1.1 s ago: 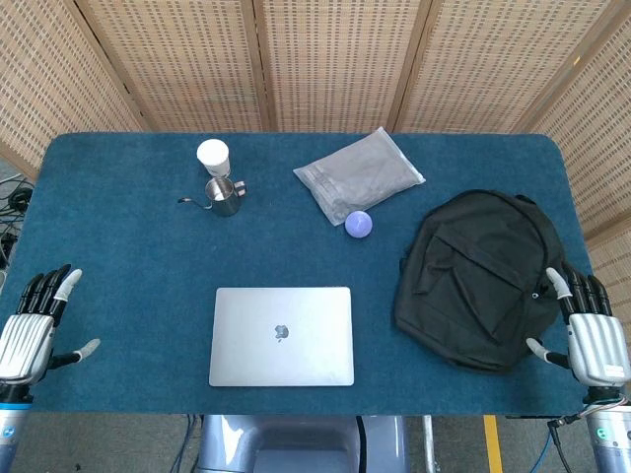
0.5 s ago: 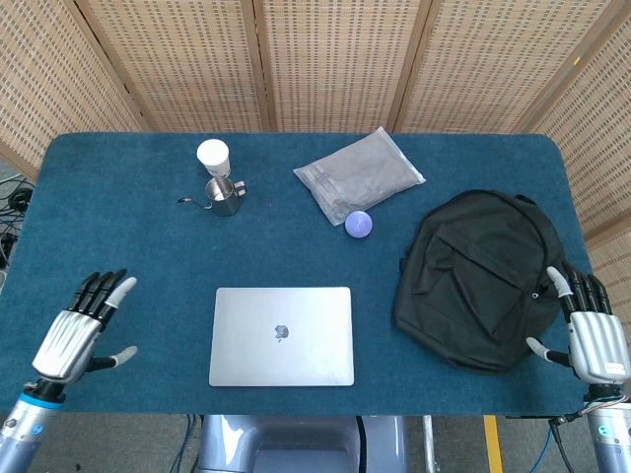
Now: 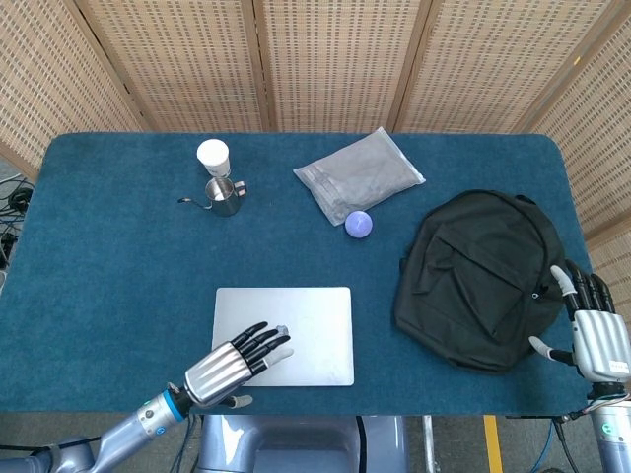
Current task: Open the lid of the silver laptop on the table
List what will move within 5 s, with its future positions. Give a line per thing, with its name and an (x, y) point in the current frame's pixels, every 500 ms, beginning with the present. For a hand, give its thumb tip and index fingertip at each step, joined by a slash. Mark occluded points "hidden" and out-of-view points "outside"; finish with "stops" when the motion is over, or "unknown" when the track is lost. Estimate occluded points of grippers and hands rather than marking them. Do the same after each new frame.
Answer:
silver laptop: (282, 336) (282, 336) (282, 336) (282, 336) (283, 328) (283, 310) (282, 288) (281, 282) stops
left robot hand: (250, 399)/(292, 352) (269, 396)/(316, 355) (282, 393)/(329, 356) (283, 389)/(329, 352) (285, 379)/(326, 346) (284, 356)/(320, 322) (282, 324)/(312, 290) (277, 305)/(308, 260) (279, 295)/(312, 251) (277, 287)/(305, 242) (275, 286)/(304, 241)
right robot hand: (530, 338)/(553, 267) (530, 338)/(551, 267) (530, 338)/(552, 267) (531, 337)/(554, 266) (530, 338)/(551, 267) (528, 339)/(548, 268) (525, 341)/(542, 269) (507, 343)/(509, 277) (443, 344)/(421, 315) (401, 345)/(372, 326) (373, 345)/(348, 327)

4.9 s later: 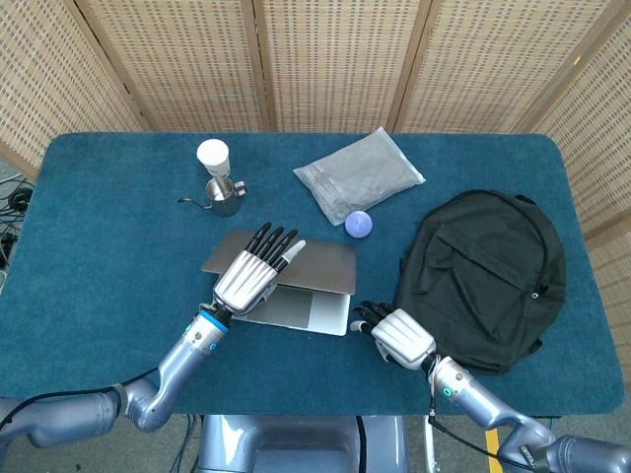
silver laptop: (282, 282) (282, 282) (281, 281) (281, 281) (282, 280) (282, 277) (285, 268) (287, 261) (288, 257) stops
left robot hand: (275, 286)/(305, 241) (273, 285)/(302, 240) (270, 281)/(297, 237) (264, 274)/(292, 229) (254, 251)/(278, 205) (246, 225)/(266, 180) (245, 207)/(265, 163) (240, 192)/(260, 147) (236, 182)/(252, 134) (234, 177)/(247, 130) (232, 174)/(246, 125)
right robot hand: (378, 344)/(352, 326) (360, 345)/(337, 328) (353, 344)/(330, 327) (348, 345)/(325, 328) (350, 345)/(327, 329) (350, 346)/(327, 329) stops

